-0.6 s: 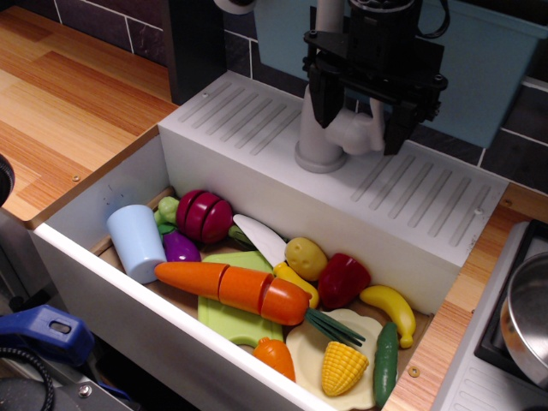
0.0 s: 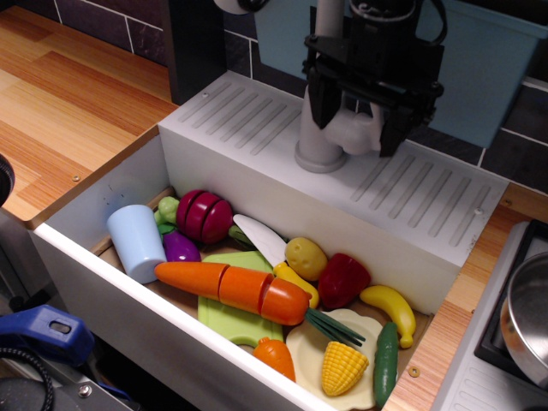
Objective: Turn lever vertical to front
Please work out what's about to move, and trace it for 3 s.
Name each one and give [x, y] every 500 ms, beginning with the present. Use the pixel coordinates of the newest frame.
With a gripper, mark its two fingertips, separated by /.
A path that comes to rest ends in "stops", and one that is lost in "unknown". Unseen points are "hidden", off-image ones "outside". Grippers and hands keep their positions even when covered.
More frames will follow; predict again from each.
black robot gripper: [322, 128]/[385, 156] [338, 121]/[385, 141] [354, 113]/[385, 125] [353, 126]/[378, 132] [341, 152]/[365, 154] [338, 236]/[357, 238] [336, 287]/[352, 289]

